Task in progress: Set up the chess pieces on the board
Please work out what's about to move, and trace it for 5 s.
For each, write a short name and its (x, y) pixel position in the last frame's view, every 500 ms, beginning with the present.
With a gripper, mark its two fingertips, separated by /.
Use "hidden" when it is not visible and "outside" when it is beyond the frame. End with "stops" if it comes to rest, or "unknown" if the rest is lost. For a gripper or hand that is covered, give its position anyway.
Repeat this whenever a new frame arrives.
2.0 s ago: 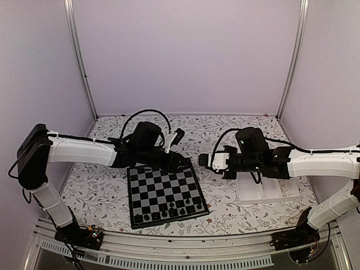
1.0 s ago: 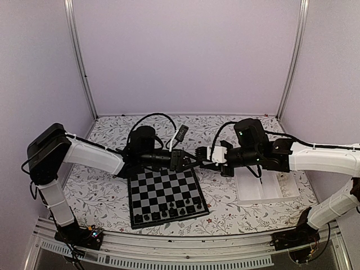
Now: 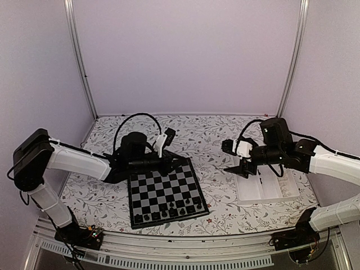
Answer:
black chess pawn: (186, 162) (171, 172) (170, 180) (170, 182) (168, 181) (159, 197) (154, 205) (153, 208) stops
robot's left gripper: (185, 160)/(186, 160) (170, 170)/(171, 172) (165, 177)/(171, 181) (167, 175)/(172, 178) (169, 178)/(170, 178) (159, 187)/(161, 188) (154, 202)/(155, 203) (155, 206)/(156, 207) (152, 206)/(155, 209) (163, 174)/(170, 180) (192, 151)/(199, 156)
robot's right gripper: (224, 170)/(228, 149) (231, 172)/(235, 153) (230, 174)/(234, 155) (230, 174)/(234, 155) (229, 176)/(234, 157) (229, 178)/(233, 159) (229, 180)/(232, 161) (229, 182)/(232, 163) (229, 183)/(232, 164) (253, 161)/(261, 147) (266, 170)/(270, 165)

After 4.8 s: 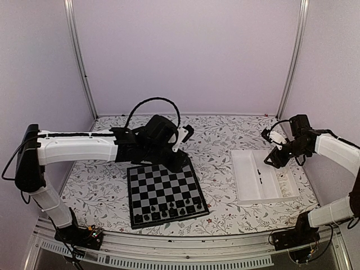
black chess pawn: (259, 172) (259, 172) (259, 172) (260, 171) (260, 172) (260, 172) (260, 172) (260, 172) (260, 173) (263, 171) (248, 166)
robot's left gripper: (181, 157)/(189, 162) (196, 152)/(203, 156) (196, 151)/(203, 156) (197, 152)/(204, 156) (200, 155)/(207, 160) (199, 159)/(206, 163) (197, 162)/(204, 167) (196, 164)/(202, 168) (196, 165)/(203, 170) (196, 164)/(203, 169) (210, 158)/(216, 162)
robot's right gripper: (265, 162)/(272, 154) (263, 171)/(267, 166) (257, 173)/(260, 169) (254, 169)/(256, 167) (258, 168)/(261, 164) (265, 166)/(265, 159) (264, 169)/(262, 162) (263, 175)/(260, 169) (264, 175)/(262, 170) (266, 171)/(265, 169) (254, 158)/(254, 155)

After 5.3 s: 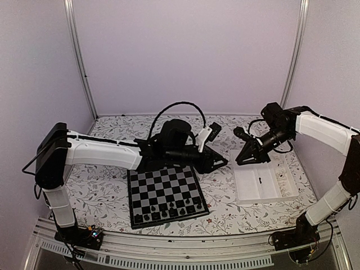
black chess pawn: (237, 163) (230, 165) (230, 166) (228, 167) (180, 191) (148, 206) (143, 209) stops
robot's left gripper: (222, 158)/(227, 163) (227, 161)/(231, 165) (228, 163)/(230, 165) (227, 165)/(227, 166) (179, 192)/(180, 192) (146, 203)/(147, 204) (143, 208)/(144, 209) (143, 209)/(144, 210) (144, 208)/(147, 210) (140, 204)/(146, 208) (146, 190)/(153, 194)
robot's right gripper: (238, 163)/(238, 161) (231, 166)/(230, 163) (230, 167)/(229, 164) (231, 170)/(228, 162) (234, 165)/(232, 154) (232, 171)/(230, 156) (232, 173)/(230, 156) (232, 175)/(229, 158) (232, 175)/(229, 159) (232, 170)/(232, 153) (254, 148)/(259, 137)

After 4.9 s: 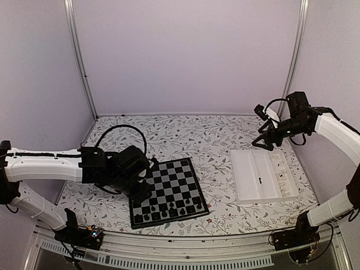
black chess pawn: (260, 181) (260, 181) (260, 181) (260, 179) (260, 177) (259, 177) (259, 177) (259, 177) (260, 177) (260, 179) (266, 175)
robot's left gripper: (144, 191)/(151, 196) (182, 168)/(188, 173) (199, 165)/(205, 170) (200, 166)/(207, 171) (202, 169)/(209, 174) (205, 170)/(211, 176) (206, 171)/(212, 176) (206, 171)/(212, 176) (205, 173)/(211, 178) (204, 175)/(210, 180) (204, 177)/(210, 182)
robot's right gripper: (252, 144)/(258, 132) (265, 178)/(268, 171) (264, 180)/(266, 176) (259, 179)/(261, 176) (259, 177)/(260, 176) (264, 174)/(265, 174) (266, 172)/(267, 166) (264, 176)/(262, 168) (261, 181)/(258, 173) (261, 181)/(260, 177) (267, 179)/(266, 177)

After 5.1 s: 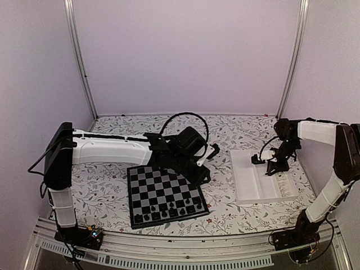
black chess pawn: (267, 174) (244, 162) (234, 166) (233, 167) (232, 168) (232, 169) (228, 171) (203, 176) (165, 190) (137, 207) (138, 210)
robot's left gripper: (203, 176)/(209, 181) (216, 162)/(222, 168) (224, 160)/(228, 167) (226, 162)/(229, 168) (231, 164)/(233, 169) (232, 167)/(232, 169) (231, 169)/(232, 171) (201, 175)/(202, 176) (159, 190)/(160, 191) (135, 206)/(136, 207) (137, 208)/(138, 209)
robot's right gripper: (268, 174)/(268, 172) (245, 162)/(244, 160) (235, 167)/(234, 165) (233, 168)/(232, 166) (233, 168)/(232, 166) (233, 169)/(231, 167) (235, 173)/(230, 165) (238, 180)/(228, 162) (231, 178)/(228, 160) stops

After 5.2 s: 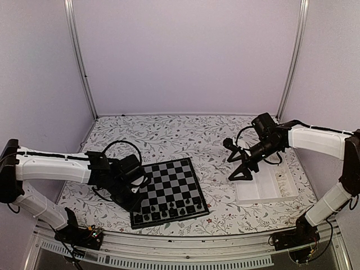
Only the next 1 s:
robot's left gripper: (138, 210)/(139, 210) (135, 211)/(138, 212) (133, 202)/(140, 206)

